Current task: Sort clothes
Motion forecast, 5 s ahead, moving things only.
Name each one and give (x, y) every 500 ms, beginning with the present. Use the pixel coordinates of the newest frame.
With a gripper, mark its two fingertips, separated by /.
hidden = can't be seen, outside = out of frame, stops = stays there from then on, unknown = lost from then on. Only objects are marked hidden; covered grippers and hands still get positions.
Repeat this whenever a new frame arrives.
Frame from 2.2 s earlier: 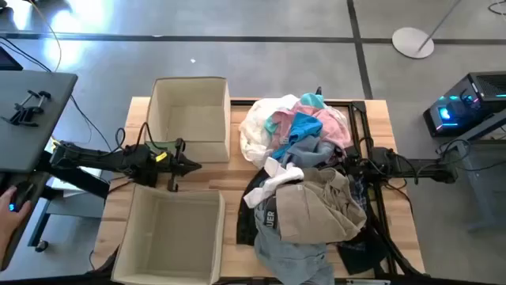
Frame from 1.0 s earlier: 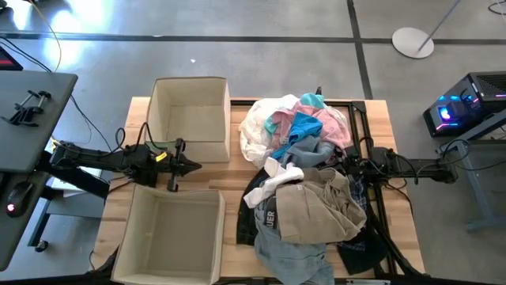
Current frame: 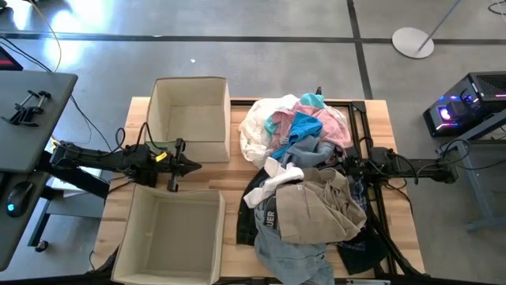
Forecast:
khaki shorts with black waistband: (316, 206) (318, 205) (318, 205) (318, 205) (318, 205) (314, 211) (305, 200) (280, 154) (271, 107) (267, 93) (257, 99)
robot's left gripper: (202, 168)/(202, 168) (202, 168)/(202, 168) (202, 168)/(202, 168) (201, 164)/(201, 164) (201, 165)/(201, 165) (196, 166)/(196, 166) (194, 161)/(194, 161) (202, 157)/(202, 157) (193, 138)/(195, 149) (227, 117)/(232, 138) (250, 115)/(256, 131)
robot's right gripper: (319, 170)/(319, 170) (331, 150)/(331, 150) (332, 144)/(332, 144) (305, 177)/(305, 167) (320, 213)/(325, 200) (310, 225)/(312, 217) (299, 197)/(299, 197) (286, 145)/(286, 145) (285, 63)/(285, 63) (261, 68)/(261, 68) (271, 66)/(271, 65)

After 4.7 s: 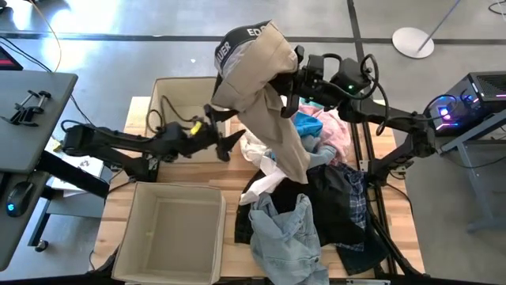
khaki shorts with black waistband: (263, 95) (254, 101) (262, 93) (260, 96) (247, 121) (249, 132) (249, 129) (230, 111) (210, 93) (195, 103) (198, 120)
robot's left gripper: (240, 111)/(246, 130) (252, 118)/(255, 136) (256, 129)/(255, 149) (254, 113)/(256, 132) (254, 117)/(255, 139) (256, 123)/(256, 141) (255, 126)/(255, 127) (240, 118)/(240, 118) (195, 60)/(195, 60) (173, 80)/(173, 80) (184, 99)/(184, 100)
robot's right gripper: (261, 69)/(261, 69) (274, 65)/(274, 65) (292, 56)/(292, 56) (264, 79)/(264, 78) (238, 119)/(238, 119) (239, 138)/(238, 135) (265, 139)/(262, 124) (301, 119)/(310, 106) (289, 149)/(298, 137) (289, 155)/(298, 144) (287, 153)/(296, 142)

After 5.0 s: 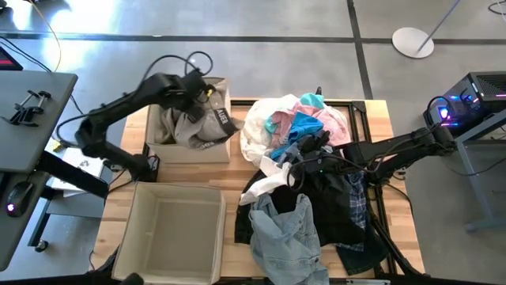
bright blue garment: (300, 131) (300, 131) (300, 131) (300, 131) (300, 131) (300, 131) (300, 131) (300, 131) (294, 133) (265, 125) (263, 136)
gray-blue garment: (308, 152) (308, 152) (308, 152) (308, 152) (308, 152) (308, 152) (308, 152) (308, 152) (308, 153) (298, 151) (297, 153)
robot's left gripper: (184, 99)/(184, 100) (169, 85)/(176, 93) (193, 97)/(196, 100) (198, 106)/(198, 106) (203, 95)/(203, 95) (208, 107)/(208, 107) (210, 94)/(210, 94) (226, 134)/(226, 134) (228, 150)/(228, 150) (238, 143)/(238, 144) (256, 133)/(259, 149)
robot's right gripper: (287, 153)/(296, 142) (285, 154)/(295, 142) (285, 153)/(294, 142) (285, 153)/(294, 142) (285, 153)/(294, 142) (285, 153)/(294, 142) (292, 143)/(302, 131) (306, 134)/(313, 123) (291, 139)/(292, 136) (268, 108)/(269, 108) (272, 119)/(272, 118)

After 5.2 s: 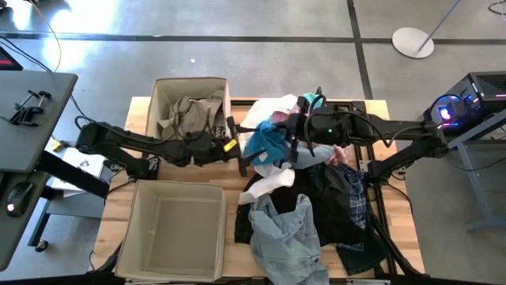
bright blue garment: (265, 142) (270, 143) (267, 144) (240, 117) (202, 95) (197, 123) (196, 125) stops
gray-blue garment: (297, 154) (295, 154) (294, 152) (292, 148) stops
robot's left gripper: (262, 129)/(267, 147) (268, 134)/(271, 152) (268, 146)/(268, 147) (235, 108)/(235, 109) (197, 85)/(197, 85) (195, 120)/(196, 121) (187, 109)/(192, 115) (196, 106)/(199, 110) (197, 118)/(198, 118) (201, 103)/(201, 104) (198, 108)/(201, 114)
robot's right gripper: (270, 128)/(270, 128) (268, 151)/(268, 151) (274, 158)/(274, 154) (288, 157)/(291, 146) (284, 160)/(289, 150) (281, 165)/(286, 154) stops

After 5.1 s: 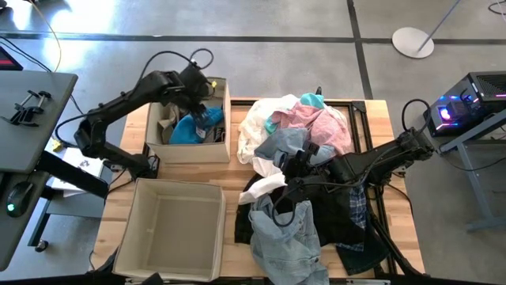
gray-blue garment: (289, 146) (289, 146) (289, 146) (289, 146) (289, 146) (286, 153) (282, 159) (280, 162) stops
robot's left gripper: (197, 103)/(203, 111) (201, 115)/(205, 120) (205, 116)/(207, 118) (208, 111)/(209, 114) (221, 136)/(222, 139) (222, 140)/(223, 144) (221, 141)/(222, 144) (221, 140)/(222, 143) (222, 140)/(222, 144) (238, 153)/(238, 157) (243, 158)/(244, 162)
robot's right gripper: (282, 168)/(287, 157) (282, 168)/(287, 157) (282, 166)/(287, 155) (297, 155)/(303, 145) (279, 162)/(285, 154) (264, 165)/(266, 156) (299, 138)/(307, 131) (311, 139)/(317, 137) (287, 110)/(287, 109) (293, 117)/(293, 117) (292, 127)/(302, 118)

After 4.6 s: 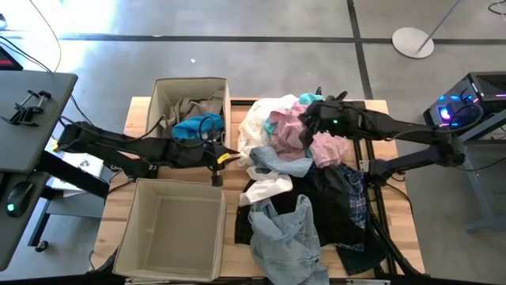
pink garment: (308, 136) (308, 138) (301, 135) (291, 135) (281, 135) (279, 147) (279, 147) (231, 112) (190, 79) (186, 83) (190, 107)
robot's left gripper: (240, 154)/(240, 157) (244, 159)/(244, 162) (246, 156)/(246, 159) (249, 137)/(250, 141) (260, 128)/(263, 147) (278, 138)/(279, 159) (279, 146)/(279, 150) (255, 121)/(256, 122) (157, 44)/(159, 45) (186, 78)/(187, 79) (177, 99)/(181, 103)
robot's right gripper: (299, 117)/(300, 116) (289, 133)/(299, 124) (283, 120)/(283, 119) (294, 104)/(294, 104) (281, 131)/(281, 131) (263, 145)/(262, 144) (264, 149)/(262, 140) (304, 129)/(304, 114) (298, 142)/(300, 128) (296, 145)/(298, 132) (296, 146)/(298, 132)

